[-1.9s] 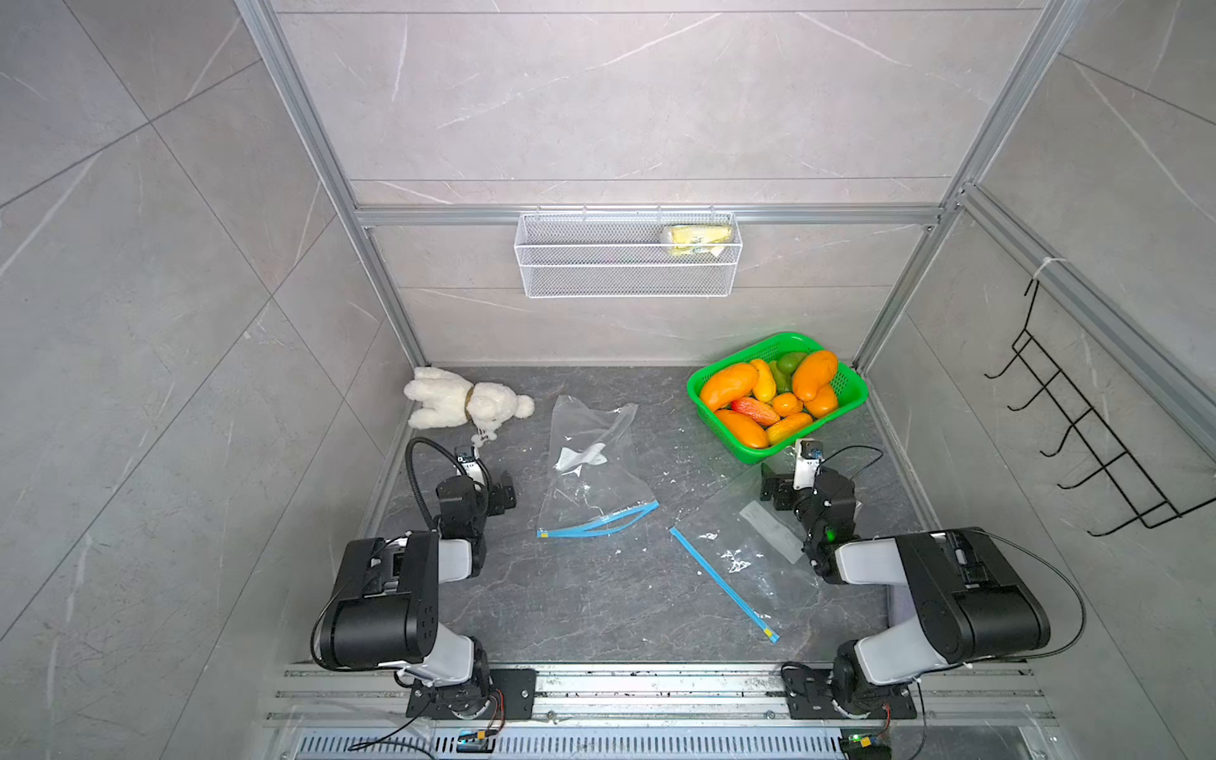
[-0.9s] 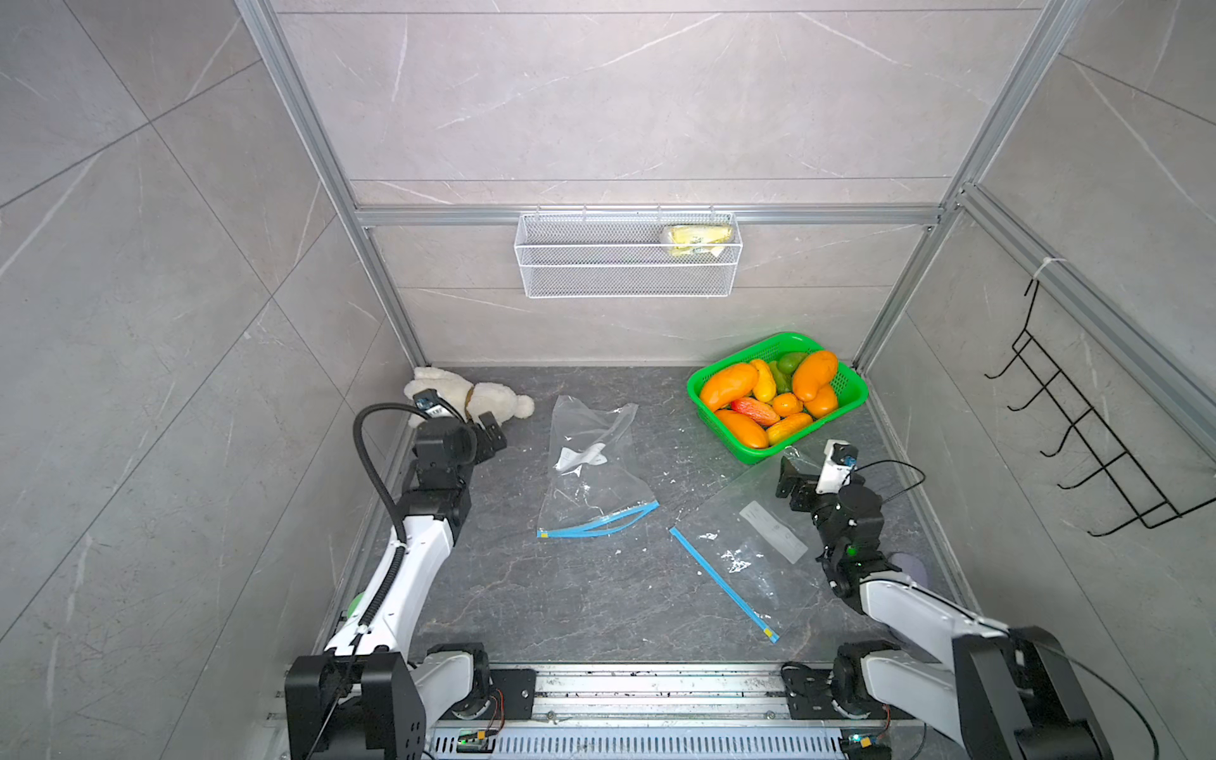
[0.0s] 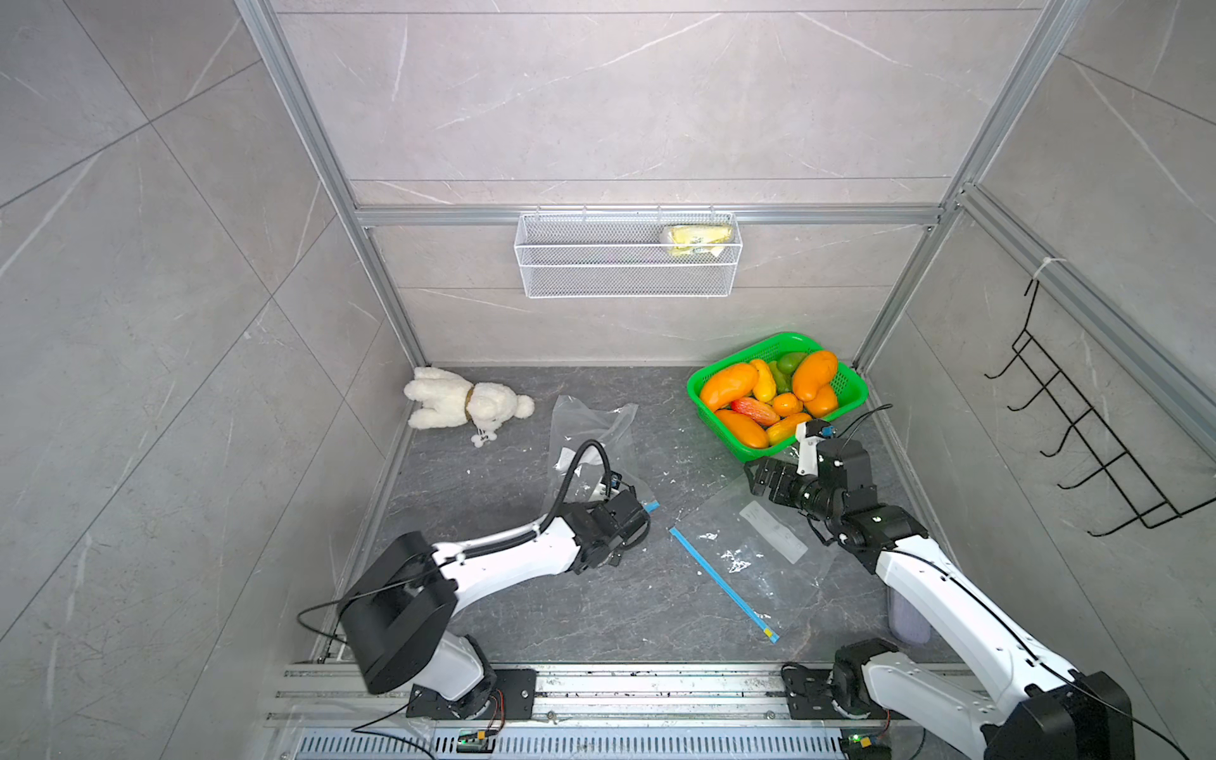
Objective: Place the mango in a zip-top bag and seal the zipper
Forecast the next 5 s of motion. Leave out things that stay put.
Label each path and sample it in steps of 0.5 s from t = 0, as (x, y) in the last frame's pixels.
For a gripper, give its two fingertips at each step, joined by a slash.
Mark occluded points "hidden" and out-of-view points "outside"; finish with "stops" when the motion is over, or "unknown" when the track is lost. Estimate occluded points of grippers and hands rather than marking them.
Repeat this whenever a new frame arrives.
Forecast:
clear zip-top bag with blue zipper: (593, 469) (591, 458) (600, 446) (604, 438) (601, 436) (600, 435) (600, 437) (603, 425) (609, 424) (614, 443) (616, 438)
large orange mango: (728, 386) (728, 386) (728, 386) (728, 386) (728, 386) (726, 386) (738, 380) (726, 370) (680, 389) (656, 403) (650, 413)
robot's left gripper: (574, 518)/(618, 534) (581, 497)/(609, 506) (604, 481)/(609, 482) (616, 464)/(620, 463) (621, 456)/(624, 455) (624, 454)/(628, 453) (622, 453)/(625, 452) (627, 426)/(628, 426) (638, 425)/(638, 424) stops
robot's right gripper: (746, 466)/(787, 476) (742, 468)/(783, 479) (739, 436)/(777, 454) (730, 378)/(759, 406) (723, 373)/(749, 401) (726, 369)/(742, 389) (733, 367)/(750, 385) (742, 346)/(762, 350) (653, 393)/(672, 383) stops

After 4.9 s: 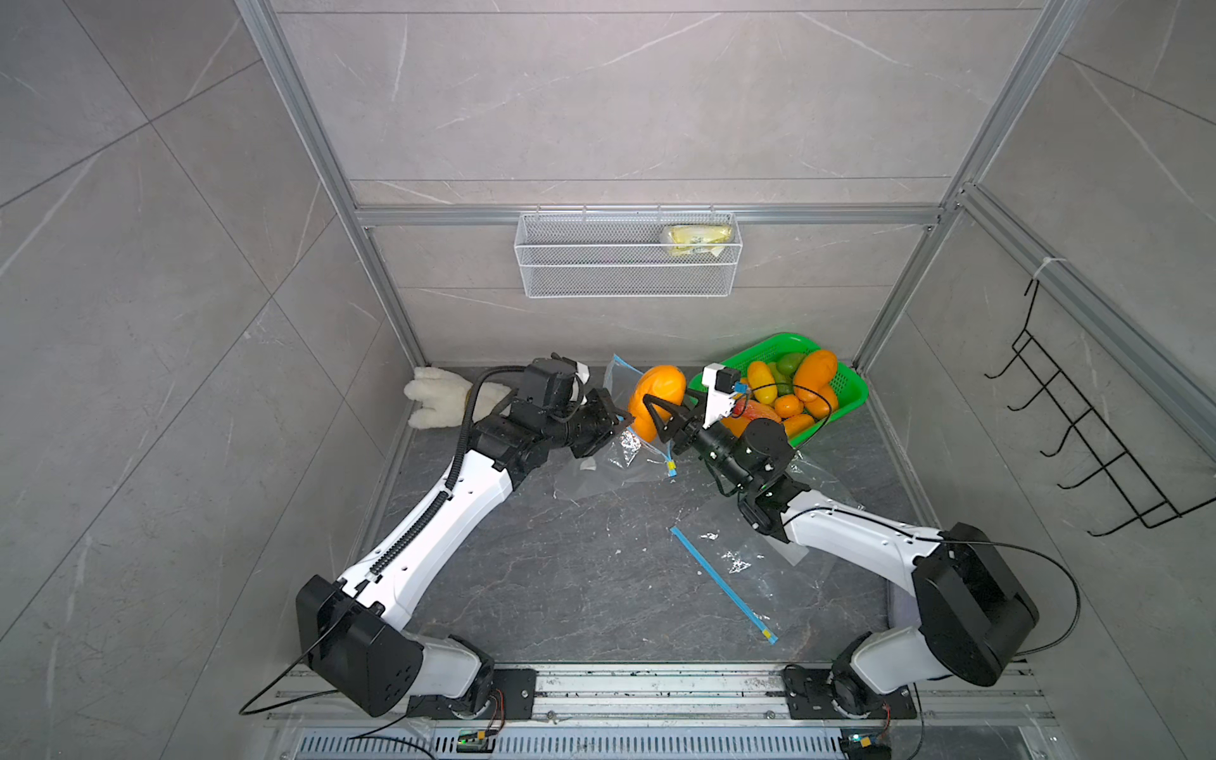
clear zip-top bag with blue zipper: (616, 437) (616, 443) (616, 446) (619, 445) (621, 448) (620, 451) (618, 452) (612, 450) (604, 450) (593, 459) (589, 475)
large orange mango: (657, 403) (620, 452) (600, 481) (595, 481) (595, 482) (589, 483) (586, 483) (572, 479) (577, 477) (578, 486) (578, 511)
large orange mango: (815, 374) (815, 374) (815, 374) hidden (815, 374) (812, 374) (818, 373) (775, 361) (669, 401) (639, 413) (633, 419)
robot's right gripper: (646, 397)/(666, 387) (639, 400)/(667, 390) (650, 396)/(684, 388) (755, 351)/(801, 367) (791, 376)/(830, 395) (795, 376)/(818, 392) (798, 379)/(813, 390) (765, 372)/(782, 378) (654, 425)/(667, 416) (635, 435)/(648, 426) (629, 446)/(642, 437)

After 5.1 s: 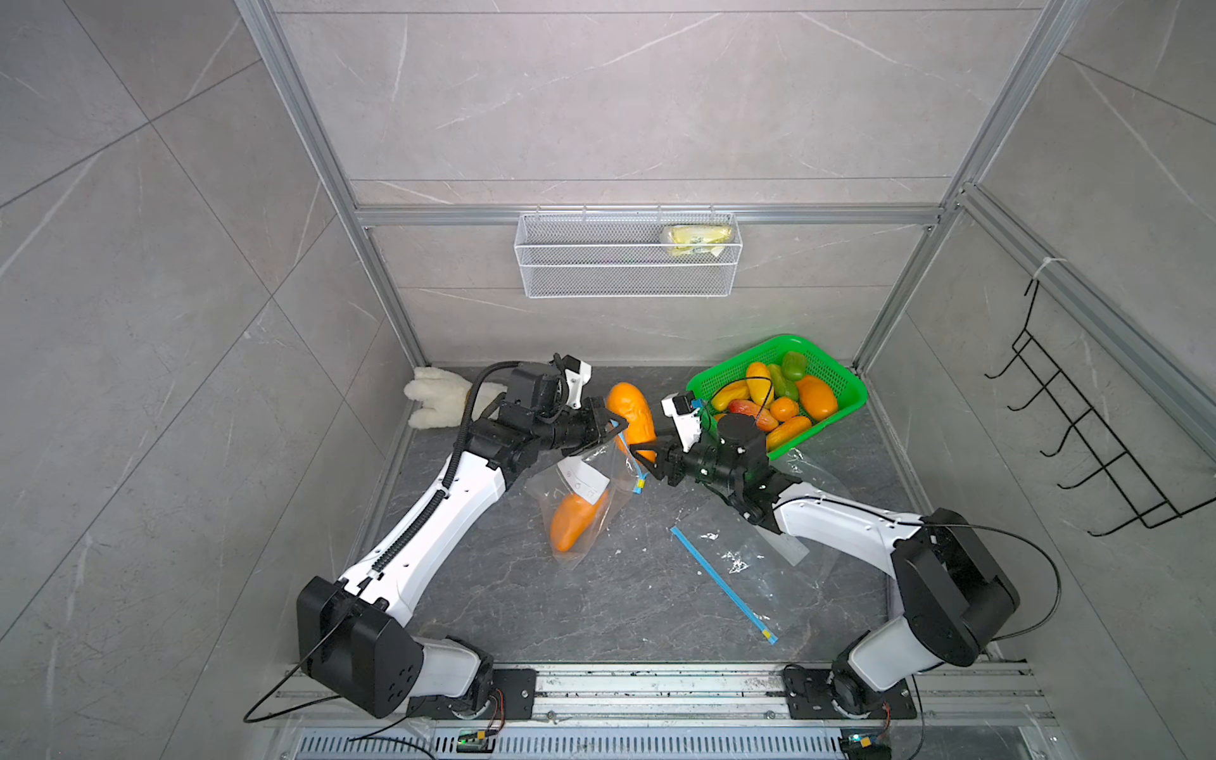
clear zip-top bag with blue zipper: (589, 479) (599, 462) (610, 444) (614, 457) (616, 446) (617, 458) (610, 461) (605, 466) stops
large orange mango: (578, 517) (586, 493) (595, 470) (591, 476) (597, 469) (590, 482) (587, 494) (595, 505) stops
large orange mango: (633, 420) (640, 439) (648, 458) (646, 453) (636, 427) (632, 442) (625, 446) (611, 456) (601, 463) stops
robot's left gripper: (628, 423)/(629, 423) (622, 423)/(622, 423) (630, 421)/(631, 421) (638, 451)/(638, 451) (636, 454)/(637, 454) (634, 450)/(634, 450) (623, 432)/(624, 432) (623, 420)/(623, 420) (623, 423)/(623, 423) stops
robot's right gripper: (630, 447)/(642, 437) (652, 468)/(665, 453) (657, 490)/(670, 476) (641, 472)/(659, 469) (624, 440)/(643, 445) (621, 432)/(647, 439) (649, 421)/(679, 425) (647, 448)/(677, 449) (637, 450)/(644, 451) (642, 443)/(654, 443) (628, 445)/(651, 445)

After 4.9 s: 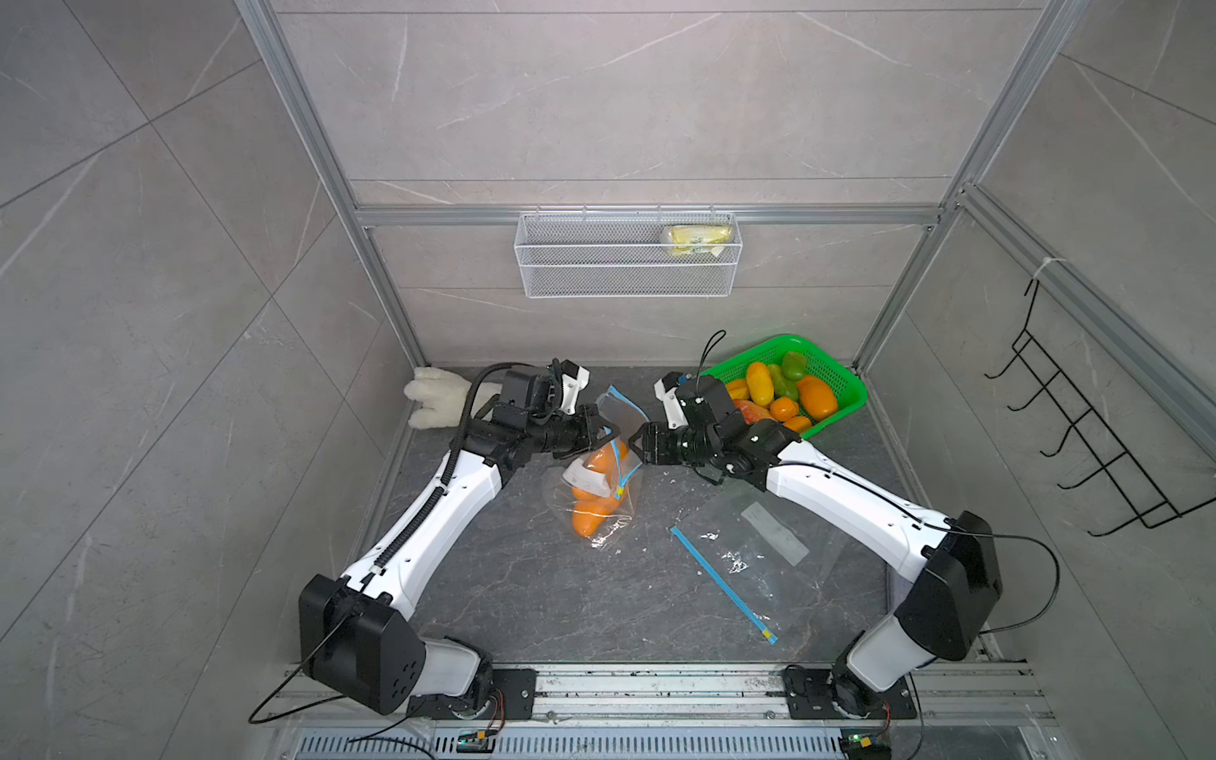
clear zip-top bag with blue zipper: (600, 469) (597, 469) (607, 458) (618, 446) (629, 435) (617, 440) (605, 445) (595, 448) stops
large orange mango: (595, 509) (593, 509) (608, 496) (623, 483) (638, 469) (619, 479) (600, 490) (585, 498) stops
large orange mango: (600, 469) (597, 471) (605, 464) (614, 456) (623, 448) (606, 457) (589, 465) (576, 471) stops
yellow mango: (758, 382) (758, 382) (758, 382) (758, 382) (758, 382) (757, 383) (757, 383) (754, 384) (751, 384) (751, 373) (644, 404)
robot's left gripper: (621, 430)/(621, 430) (619, 428)/(619, 428) (618, 429)/(618, 429) (603, 395)/(603, 395) (605, 424)/(605, 424) (607, 400)/(607, 400) (608, 414)/(608, 414) (609, 422)/(609, 422) (611, 424)/(611, 424) stops
robot's right gripper: (630, 443)/(653, 443) (627, 446)/(652, 447) (634, 446)/(640, 447) (622, 415)/(624, 415) (624, 425)/(653, 421) (712, 403)/(753, 405) (735, 382)/(776, 384) (733, 371)/(767, 372) (739, 381)/(761, 382) (737, 387)/(762, 389) (632, 414)/(655, 407)

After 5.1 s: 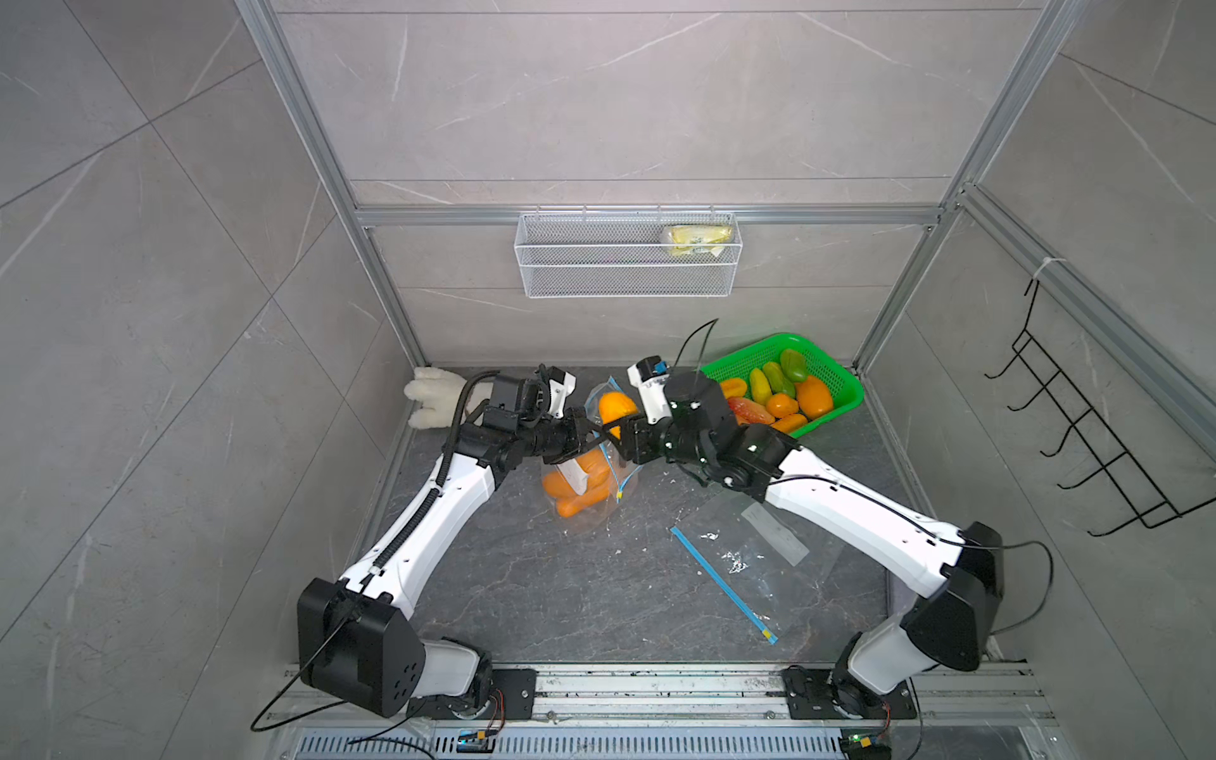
yellow mango: (617, 412) (611, 412) (613, 448) (617, 464) (617, 465) (617, 465) (617, 465) (616, 465) (615, 464) (614, 467) (617, 476)
small yellow-orange mango: (781, 407) (781, 407) (781, 407) (781, 407) hidden (781, 407) (781, 407) (767, 401) (699, 390) (615, 442) (612, 457)
robot's right gripper: (607, 427)/(631, 420) (589, 423)/(613, 419) (593, 429)/(625, 424) (613, 421)/(654, 413) (722, 393)/(762, 397) (759, 381)/(797, 383) (759, 402)/(793, 403) (773, 408)/(792, 409) (679, 405)/(696, 397) (611, 445)/(631, 434) (655, 411)/(700, 397)

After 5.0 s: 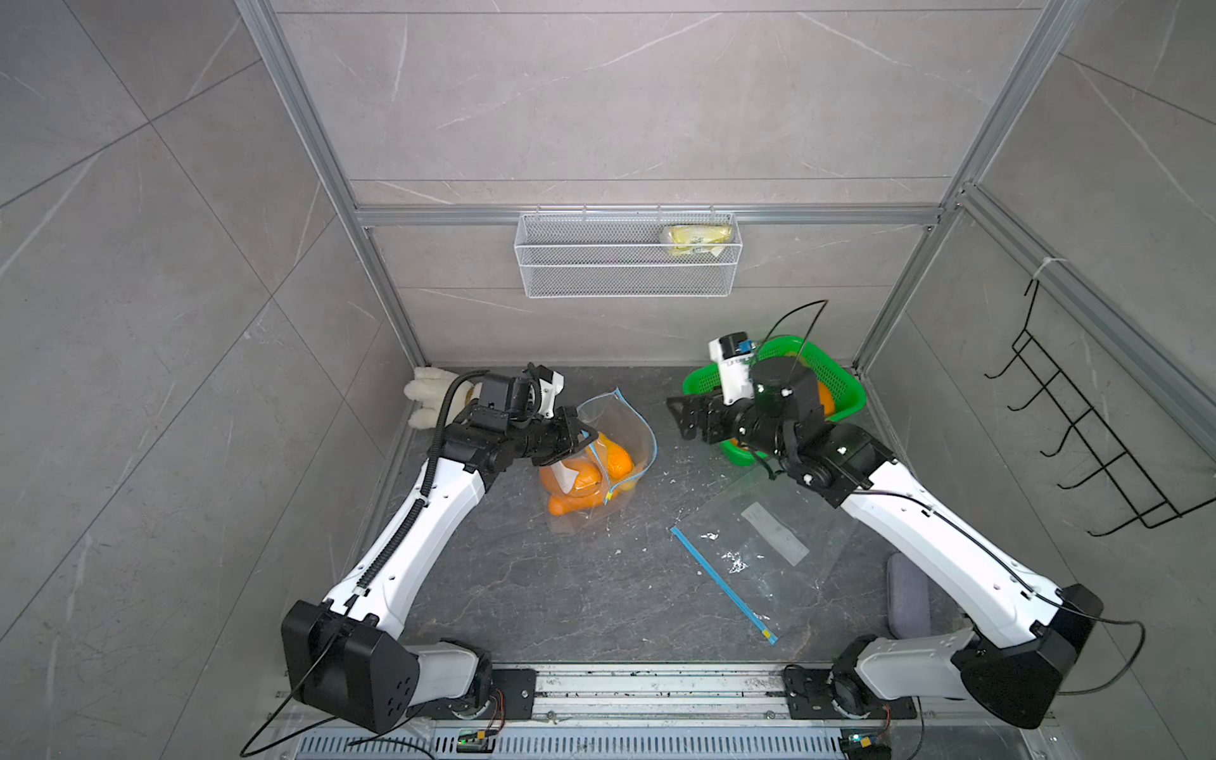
red mango: hidden hidden (751, 414) (755, 422) (766, 417) (718, 402) (635, 422) (619, 442) stops
robot's left gripper: (599, 433)/(599, 433) (599, 433)/(599, 433) (597, 434)/(597, 434) (596, 434)/(596, 434) (596, 432)/(597, 432) (599, 431)/(599, 431) (600, 429)/(600, 429) (598, 427)/(598, 427) (598, 404)/(598, 403) (601, 420)/(601, 420) (594, 437)/(594, 437)
robot's right gripper: (667, 403)/(711, 392) (732, 414)/(767, 416) (728, 393)/(764, 392) (730, 418)/(760, 415) (745, 418)/(766, 417) (723, 368)/(743, 367) (605, 410)/(618, 400) (609, 399)/(644, 384) (703, 382)/(745, 381) (666, 420)/(704, 414) (714, 417)/(752, 415)

